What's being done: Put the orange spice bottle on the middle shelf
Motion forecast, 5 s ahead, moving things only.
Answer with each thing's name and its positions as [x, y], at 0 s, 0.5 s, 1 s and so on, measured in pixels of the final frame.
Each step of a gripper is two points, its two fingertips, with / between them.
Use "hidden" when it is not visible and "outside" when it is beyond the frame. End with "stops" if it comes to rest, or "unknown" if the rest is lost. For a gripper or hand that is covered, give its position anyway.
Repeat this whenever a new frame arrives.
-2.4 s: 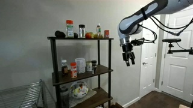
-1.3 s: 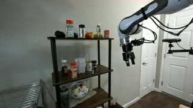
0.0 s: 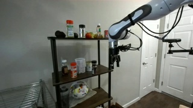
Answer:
gripper: [118, 67]/[113, 69] [114, 68]/[108, 70] [111, 69]/[106, 70] [111, 74]/[105, 76] [109, 75]/[103, 78] [103, 69]/[97, 73] [104, 68]/[96, 71] [105, 69]/[97, 72] [105, 69]/[97, 72] [109, 62]/[100, 64] [114, 50]/[105, 52]

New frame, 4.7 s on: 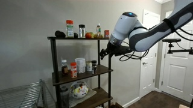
orange spice container: [106, 34] [106, 34] [106, 34] [106, 34] hidden hidden hidden hidden hidden [112, 34] [115, 44]
gripper: [110, 57]/[102, 59] [115, 49]/[106, 50] [114, 40]/[105, 40] [112, 38]/[103, 38] [112, 37]/[103, 37] [112, 36]/[104, 36] [112, 36]/[104, 36] [110, 37]/[105, 37] [111, 36]/[106, 37] [117, 36]/[112, 36] [118, 45]/[113, 45]

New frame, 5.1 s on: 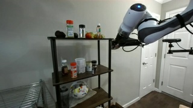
orange spice container: [115, 45] [112, 51] [110, 57] [107, 62] [105, 64] [103, 65] [101, 66] stops
gripper: [118, 47]/[113, 47] [116, 57]/[111, 58] [113, 64]/[109, 65] [111, 64]/[107, 65] [108, 66]/[104, 67] [107, 68]/[102, 69] [105, 68]/[100, 69] [105, 69]/[101, 70] [106, 69]/[100, 70] [107, 72]/[99, 73] [112, 74]/[103, 74]

